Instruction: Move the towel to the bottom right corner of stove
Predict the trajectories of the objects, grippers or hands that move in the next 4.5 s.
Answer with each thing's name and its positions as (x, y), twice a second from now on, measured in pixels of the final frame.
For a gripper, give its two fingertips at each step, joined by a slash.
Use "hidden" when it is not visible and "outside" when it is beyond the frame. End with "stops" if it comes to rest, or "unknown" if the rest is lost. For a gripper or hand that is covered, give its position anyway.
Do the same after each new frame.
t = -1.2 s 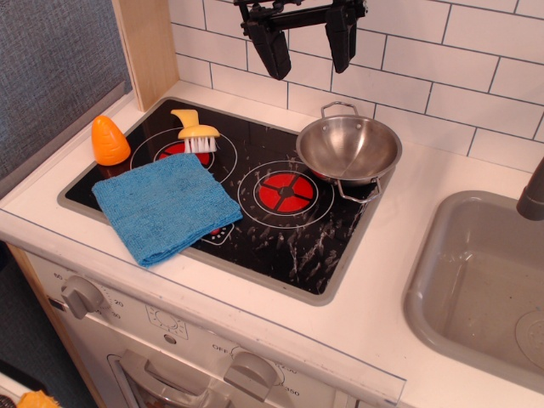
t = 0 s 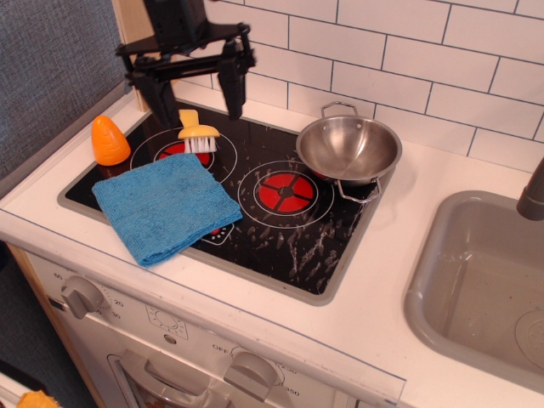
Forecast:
blue towel: (165, 207) (165, 207) (165, 207) (166, 209) (178, 212) (229, 226) (274, 240) (303, 251) stops
yellow brush with white bristles: (196, 132) (196, 132) (196, 132) (196, 132) (202, 134) (227, 150) (249, 163) (264, 172) stops
black robot gripper: (170, 127)/(235, 118) (149, 165)/(213, 159) (145, 199)/(205, 195) (148, 210)/(205, 209) (162, 212)/(220, 216) (218, 224)/(278, 232) (266, 240)/(327, 252) (298, 252)/(359, 268) (288, 232)/(351, 248) (269, 195)/(337, 207)

